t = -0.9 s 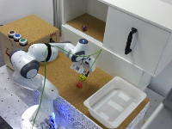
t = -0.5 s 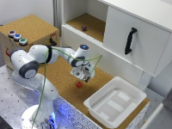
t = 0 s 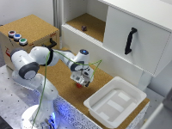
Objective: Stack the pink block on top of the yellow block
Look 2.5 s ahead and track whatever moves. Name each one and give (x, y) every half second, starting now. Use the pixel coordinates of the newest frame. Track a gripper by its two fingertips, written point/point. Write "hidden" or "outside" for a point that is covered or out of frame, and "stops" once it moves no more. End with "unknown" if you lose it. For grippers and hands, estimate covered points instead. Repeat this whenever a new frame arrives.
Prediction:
pinkish-red block: (79, 85) (79, 85) (79, 85) hidden hidden (81, 74)
gripper: (86, 83)/(78, 78) (85, 84)/(77, 80) (82, 83)/(79, 81) (83, 77)/(80, 75) (82, 73)/(79, 71) (84, 72)/(81, 70)

